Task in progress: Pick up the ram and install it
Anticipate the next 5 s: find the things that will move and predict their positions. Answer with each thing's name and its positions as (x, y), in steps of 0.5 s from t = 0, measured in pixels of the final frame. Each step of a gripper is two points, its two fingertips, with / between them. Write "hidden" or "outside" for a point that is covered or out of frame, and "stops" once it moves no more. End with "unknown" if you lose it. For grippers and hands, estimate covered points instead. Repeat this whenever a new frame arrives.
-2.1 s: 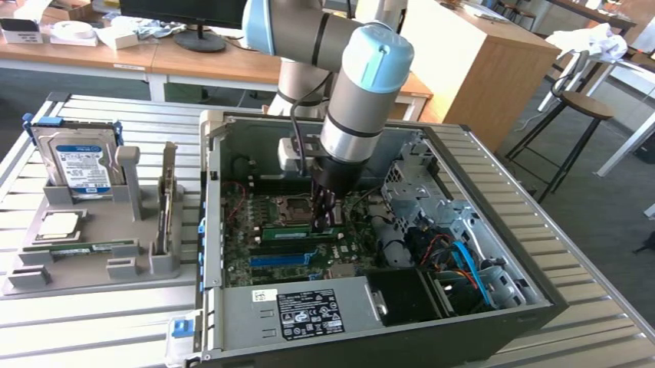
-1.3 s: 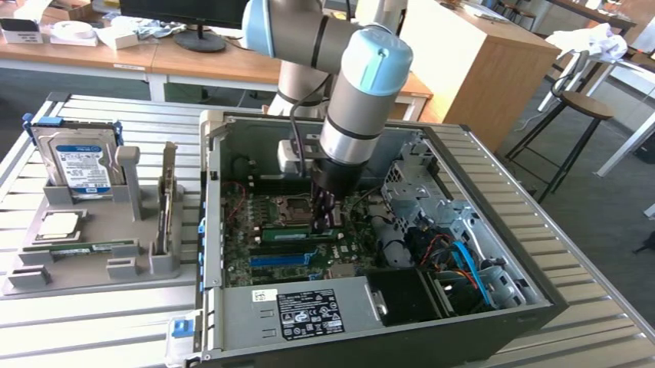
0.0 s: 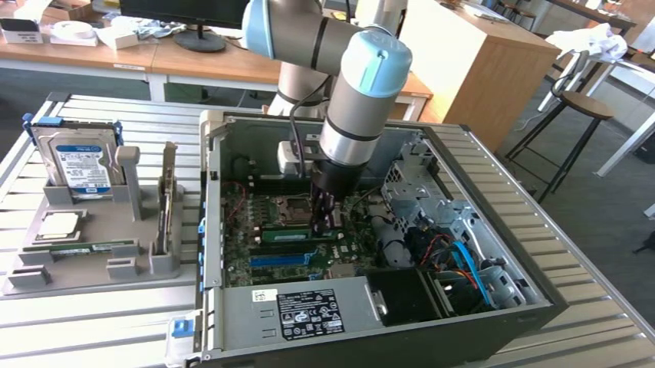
gripper: (313, 230)/(314, 233) (313, 228)/(315, 235) (313, 228)/(315, 235) (314, 225)/(316, 232) (316, 219)/(317, 226) (317, 213)/(319, 221) (319, 208)/(321, 215) (321, 202)/(322, 209) (322, 197)/(324, 204) (324, 191)/(326, 198) (325, 186)/(327, 193)

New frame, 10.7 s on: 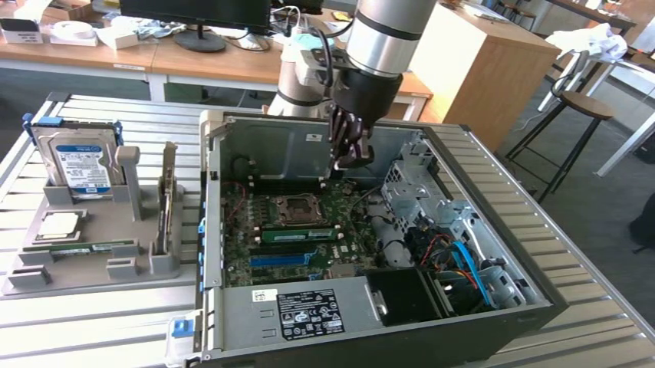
gripper: (332, 177)/(332, 177) (336, 177)/(336, 177) (341, 177)/(341, 177) (346, 177)/(346, 177) (350, 177)/(350, 177) (353, 177)/(353, 177) (353, 177)/(353, 177) (353, 178)/(353, 178) (352, 180)/(352, 180) (351, 183)/(351, 183) (350, 185)/(350, 186)

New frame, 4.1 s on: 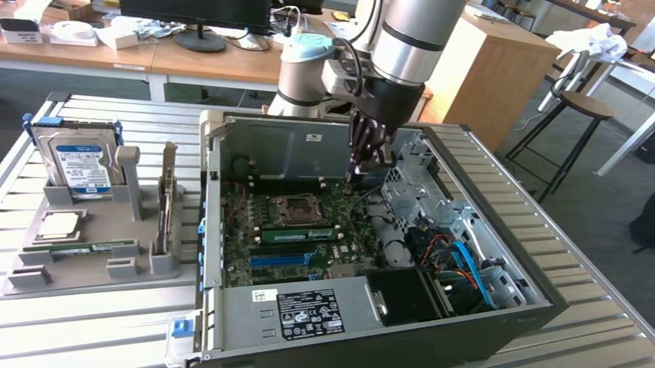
gripper: (352, 180)/(352, 180) (351, 183)/(351, 183) (350, 186)/(350, 186) (349, 189)/(349, 189) (348, 191)/(348, 191) (348, 193)/(348, 193) (346, 196)/(346, 196) (346, 198)/(346, 198) (345, 200)/(345, 200) stops

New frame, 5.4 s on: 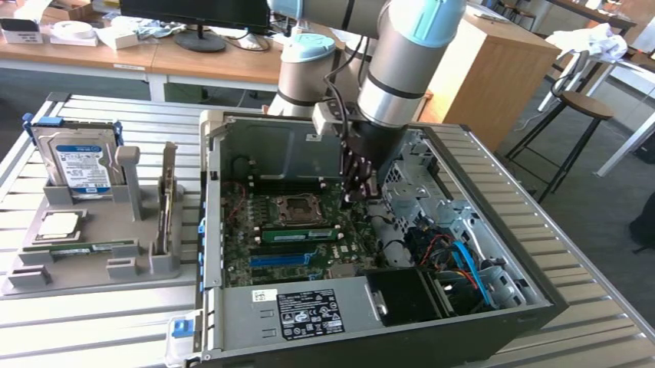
gripper: (343, 206)/(343, 206) (342, 208)/(342, 208) (341, 211)/(341, 211) (340, 213)/(340, 213) (339, 216)/(339, 216) stops

